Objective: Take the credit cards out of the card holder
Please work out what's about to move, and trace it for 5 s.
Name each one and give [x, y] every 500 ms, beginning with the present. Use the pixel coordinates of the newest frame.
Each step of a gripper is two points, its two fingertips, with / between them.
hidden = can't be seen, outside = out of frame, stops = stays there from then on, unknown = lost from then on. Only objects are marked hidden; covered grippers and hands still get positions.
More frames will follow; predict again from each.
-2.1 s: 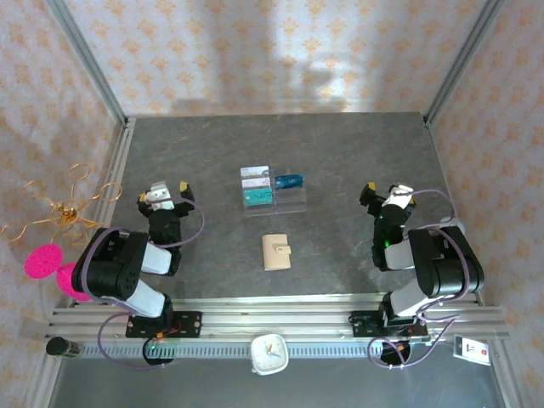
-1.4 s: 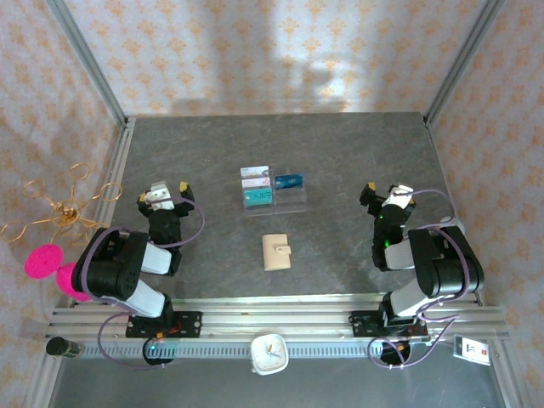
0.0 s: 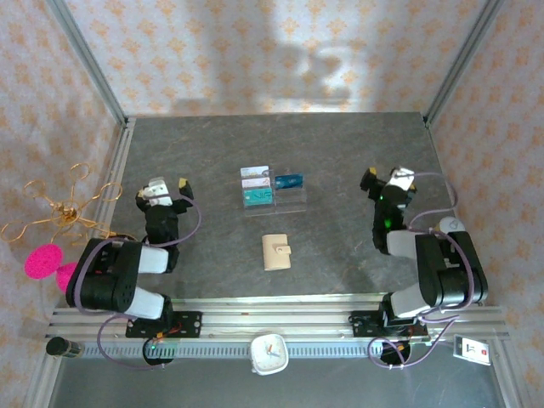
robot's left gripper: [149, 187]/[179, 180] [134, 179]/[159, 163] [146, 179]/[160, 163] [185, 188]/[202, 178] [229, 209]/[245, 206] [254, 240]/[266, 239] [260, 252]/[273, 251] [266, 251]/[275, 250] [269, 252]/[272, 252] [272, 248]/[273, 248] [266, 243]/[266, 243]
robot's right gripper: [375, 171]/[403, 182] [391, 153]/[412, 175] [376, 169]/[397, 188] [366, 168]/[387, 186] [308, 194]/[329, 199] [285, 230]/[302, 230] [294, 246]/[301, 246] [288, 251]/[292, 252] [288, 252]/[290, 252] [281, 238]/[297, 239] [269, 232]/[285, 232]

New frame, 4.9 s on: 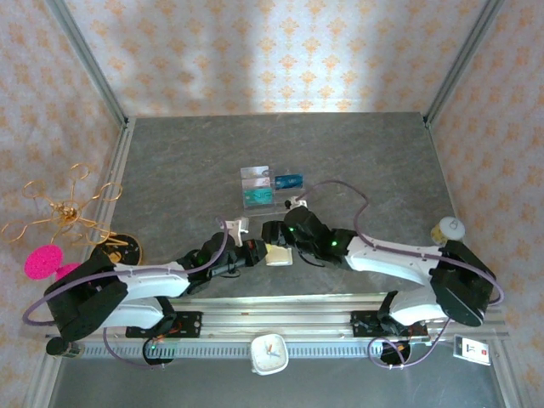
beige card holder: [278, 247] [271, 243] [268, 240] [268, 239] [268, 237] [266, 237] [270, 242] [274, 249] [265, 252] stops
robot's left gripper: [269, 245]/[269, 245] [261, 240]/[261, 240] [259, 238]/[259, 238] [259, 237]/[259, 237] [259, 236]/[260, 236] [258, 235]/[258, 235] [261, 237]/[261, 237] [262, 251]/[270, 249] [239, 238]/[252, 233] [237, 241]/[250, 236] [248, 248]/[254, 246]
robot's right gripper: [266, 228]/[283, 228] [268, 233]/[282, 233] [273, 233]/[273, 233] [282, 238]/[290, 237] [267, 232]/[281, 232] [270, 231]/[270, 231] [295, 240]/[295, 240] [294, 241]/[294, 241] [274, 232]/[274, 232] [284, 233]/[284, 233] [302, 247]/[311, 248]

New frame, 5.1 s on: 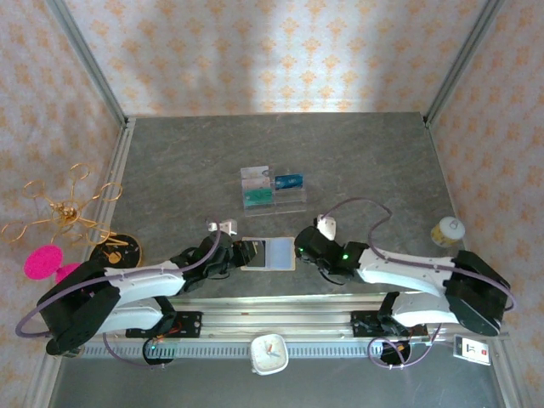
black credit card: [257, 254] [257, 254] [257, 254] [257, 254] [259, 254] [262, 252] [265, 251] [268, 250] stops
robot's left gripper: [249, 247]/[254, 246] [250, 243]/[255, 242] [242, 244]/[250, 243] [242, 249]/[249, 248] [242, 250]/[249, 249] [241, 248]/[248, 247] [245, 241]/[254, 241] [256, 239]/[263, 239] [254, 247]/[260, 247] [259, 245]/[263, 245] [254, 252]/[261, 252]
robot's right gripper: [302, 243]/[313, 246] [267, 236]/[275, 236] [258, 247]/[266, 246] [256, 242]/[263, 242] [258, 243]/[265, 244] [264, 243]/[274, 243] [272, 239]/[284, 240] [288, 254]/[293, 254] [289, 242]/[295, 242] [276, 240]/[282, 241] [275, 248]/[280, 248]

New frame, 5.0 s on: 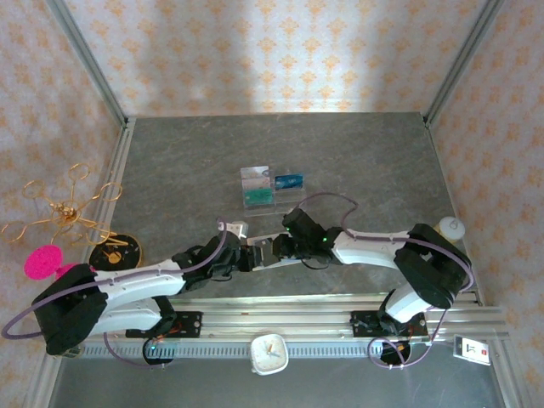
clear acrylic stand with cards: [274, 192] [274, 192] [274, 192] [274, 192] [274, 192] [274, 192] [274, 192] [274, 192] [274, 192] [274, 192] [260, 192]
black credit card: [269, 252] [269, 252] [270, 252] [271, 251] [279, 249] [281, 249] [282, 249] [286, 246] [315, 213] [315, 209] [297, 212]
robot's left gripper: [254, 252]/[261, 252] [259, 254]/[263, 254] [262, 254]/[262, 254] [262, 254]/[262, 254] [261, 254]/[262, 254] [265, 248]/[266, 248] [273, 252]/[273, 252] [275, 252]/[275, 252] [275, 238]/[284, 239] [241, 239]/[260, 239] [234, 238]/[253, 238]
robot's right gripper: [275, 248]/[280, 248] [276, 252]/[282, 252] [277, 253]/[281, 254] [280, 255]/[282, 255] [288, 255]/[288, 255] [291, 255]/[291, 255] [286, 254]/[292, 255] [290, 248]/[290, 248] [318, 214]/[318, 214] [321, 206]/[321, 206] [301, 213]/[301, 213]

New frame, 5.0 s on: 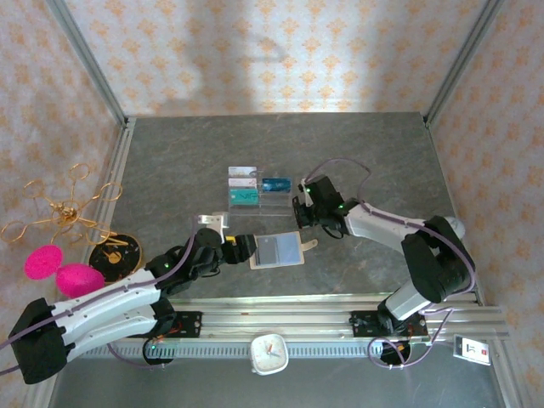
black credit card: [297, 212] [286, 181] [264, 182] [263, 187] [271, 187] [273, 193] stops
robot's left gripper: [234, 238]/[254, 238] [223, 233]/[243, 231] [214, 224]/[237, 223] [212, 216]/[236, 216] [215, 216]/[238, 216] [217, 215]/[240, 215] [219, 213]/[241, 214] [220, 215]/[240, 213] [217, 230]/[234, 225] [219, 232]/[234, 228] [233, 241]/[240, 239]
robot's right gripper: [301, 213]/[301, 213] [293, 186]/[293, 186] [267, 184]/[267, 184] [270, 186]/[270, 186] [277, 188]/[277, 188] [279, 192]/[279, 192] [275, 193]/[276, 188] [265, 180]/[270, 173] [256, 246]/[264, 241] [264, 250]/[273, 246] [266, 247]/[266, 247]

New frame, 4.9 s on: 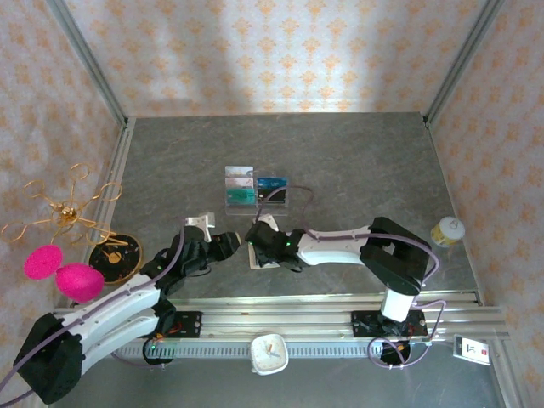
robot's left gripper: [229, 239]/[238, 237] [250, 250]/[251, 250] [271, 250]/[271, 250] [285, 245]/[287, 245] [257, 250]/[257, 250] [258, 248]/[258, 248] [258, 248]/[259, 248] [261, 246]/[262, 246] stops
robot's right gripper: [266, 247]/[266, 247] [268, 248]/[268, 248] [275, 243]/[282, 242] [295, 235]/[298, 235] [274, 248]/[276, 247] [274, 248]/[278, 248] [279, 245]/[279, 245] [281, 244]/[284, 244] [274, 250]/[278, 250] stops

